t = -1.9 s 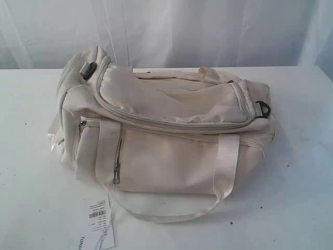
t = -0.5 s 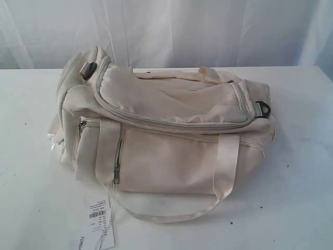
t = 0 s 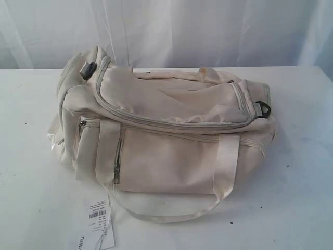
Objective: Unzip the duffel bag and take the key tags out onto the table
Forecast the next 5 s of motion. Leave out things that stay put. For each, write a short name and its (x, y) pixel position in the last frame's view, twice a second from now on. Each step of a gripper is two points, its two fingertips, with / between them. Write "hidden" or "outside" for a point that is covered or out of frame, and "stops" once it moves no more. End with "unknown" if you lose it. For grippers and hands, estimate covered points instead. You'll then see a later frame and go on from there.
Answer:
robot's left gripper: outside outside outside (74, 146)/(76, 147) (87, 153)/(88, 154) (88, 155)/(89, 156) stops
robot's right gripper: outside outside (310, 69)/(310, 69) (235, 65)/(235, 65) (213, 81)/(234, 73) (219, 89)/(230, 85) (224, 73)/(230, 71) (229, 71)/(236, 68) (228, 70)/(234, 67) (223, 79)/(229, 77) (210, 70)/(216, 68)

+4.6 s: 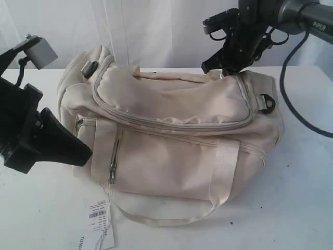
robot's right gripper: (223, 77)/(229, 75) (210, 74)/(217, 72) (200, 72)/(214, 65) (208, 98)/(222, 89) (219, 73)/(220, 73) (224, 68)/(224, 68) (229, 65)/(230, 65) (233, 71)/(234, 71) (244, 84)/(245, 84) (247, 94)/(248, 94) (253, 93)/(253, 93)

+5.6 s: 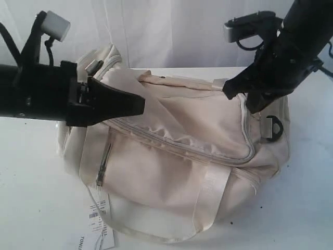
robot's left gripper: (146, 109)/(147, 109) (195, 111)/(202, 116) (230, 95)/(254, 109) (235, 108)/(257, 120) (249, 106)/(251, 107) (241, 105)/(268, 116) (249, 92)/(285, 108) (242, 65)/(280, 79) (225, 85)/(237, 82) (218, 129)/(235, 136) (238, 105)/(277, 112)
robot's right gripper: (248, 112)/(249, 111) (231, 106)/(259, 96) (254, 76)/(285, 66) (266, 65)/(299, 57) (255, 67)/(285, 66) (250, 78)/(280, 78) (251, 78)/(281, 78) (251, 78)/(281, 78) (253, 80)/(283, 80) (252, 79)/(282, 79) (263, 78)/(294, 76)

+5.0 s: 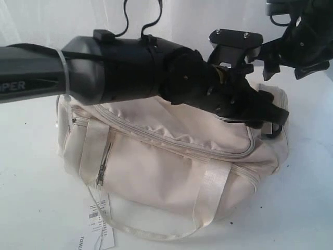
robot's left gripper: (238, 105)/(277, 112) (242, 111)/(279, 118) (249, 115)/(271, 121) (247, 113)/(269, 120) (251, 119)/(275, 127) (249, 126)/(272, 135) (249, 156)/(273, 168) (243, 175)/(268, 191) (183, 162)/(200, 181) (146, 142)/(159, 163) (131, 115)/(144, 135)
robot's right gripper: (263, 78)/(294, 76) (277, 73)/(308, 75) (275, 73)/(306, 76) (261, 69)/(291, 75) (237, 85)/(263, 93) (246, 99)/(247, 100) stops

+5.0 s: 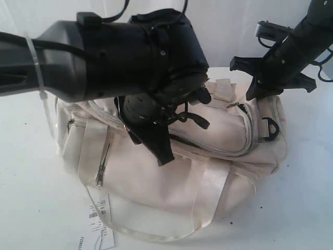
cream duffel bag: (166, 139) (165, 139) (163, 139) (163, 139) (163, 139) (163, 139) (163, 139) (163, 139) (164, 139) (166, 141) (171, 144)
robot's left gripper: (131, 115)/(144, 135) (67, 114)/(82, 134) (32, 90)/(50, 109) (50, 112)/(67, 130) (50, 105)/(69, 122) (54, 96)/(74, 112) (58, 108)/(77, 124) (52, 109)/(69, 127) (53, 106)/(70, 124) (51, 100)/(68, 118) (54, 98)/(72, 116)
robot's right gripper: (246, 99)/(247, 99) (246, 99)/(247, 99) (245, 98)/(247, 99) (239, 67)/(263, 69) (186, 78)/(192, 75) (164, 123)/(164, 123) (159, 122)/(166, 109) (125, 148)/(135, 121) (138, 142)/(139, 140) (149, 147)/(149, 146) (173, 160)/(173, 158)

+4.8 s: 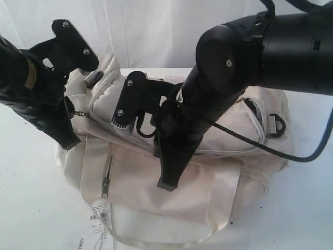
robot's left gripper: (53, 98)/(71, 116) (59, 98)/(77, 115) (51, 95)/(69, 113) (56, 90)/(75, 107) (63, 87)/(81, 106) (81, 73)/(98, 90) (77, 57)/(96, 68) (88, 34)/(90, 34) (49, 43)/(67, 50) (37, 119)/(60, 131) (44, 135)/(68, 144)
robot's right gripper: (162, 157)/(162, 155) (189, 150)/(189, 149) (157, 129)/(172, 104) (120, 141)/(134, 116) (130, 142)/(131, 140) (132, 148)/(133, 146) (132, 147)/(134, 146) (137, 158)/(139, 157) (138, 159)/(139, 158) (132, 154)/(149, 139) (116, 98)/(134, 85)

